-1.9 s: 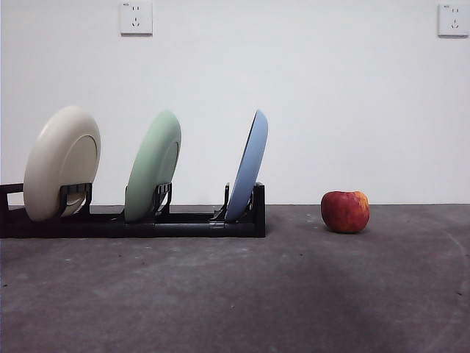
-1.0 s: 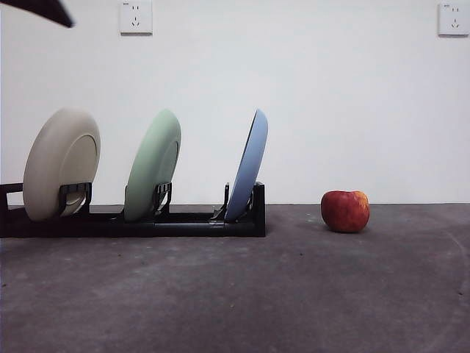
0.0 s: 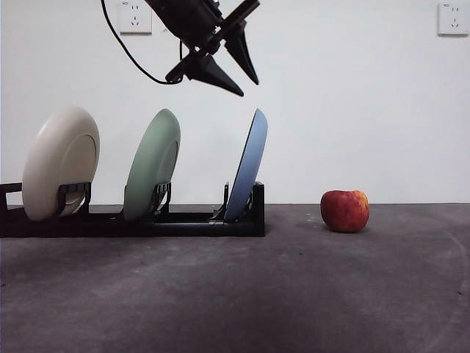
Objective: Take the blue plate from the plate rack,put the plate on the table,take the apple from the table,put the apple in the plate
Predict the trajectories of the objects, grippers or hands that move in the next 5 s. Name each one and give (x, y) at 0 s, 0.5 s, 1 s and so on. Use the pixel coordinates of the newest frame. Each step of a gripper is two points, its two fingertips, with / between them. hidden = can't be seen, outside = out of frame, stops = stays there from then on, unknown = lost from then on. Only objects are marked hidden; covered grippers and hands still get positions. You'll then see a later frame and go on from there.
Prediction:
blue plate: (247, 166) (247, 166) (247, 166) (246, 160) (244, 79) (244, 49) (213, 143) (181, 257) (181, 279) stops
left gripper: (243, 96)/(258, 84) (241, 119)/(271, 100) (251, 128)/(272, 122) (255, 118)/(268, 119) outside outside outside (222, 269)/(227, 280) (217, 209)/(247, 216) (203, 76)/(267, 74) outside
right gripper: outside outside outside outside outside outside outside outside outside (356, 110)/(420, 136) (317, 170)/(373, 183)

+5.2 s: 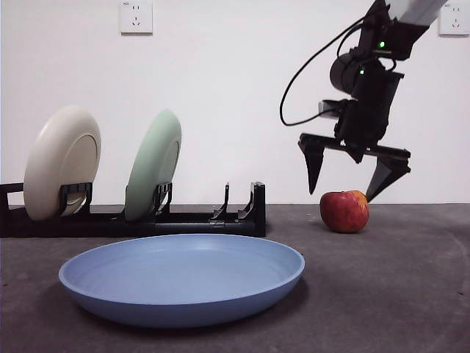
red apple: (345, 212) (349, 210) (356, 142) (276, 62) (201, 181) (201, 241) (196, 243) stops
right gripper: (311, 193)/(366, 202) (323, 213)/(372, 215) (327, 146)/(383, 147) (236, 57)/(307, 82) (157, 184)/(240, 186) (157, 246)/(241, 238) (161, 106)/(251, 128) outside outside outside outside

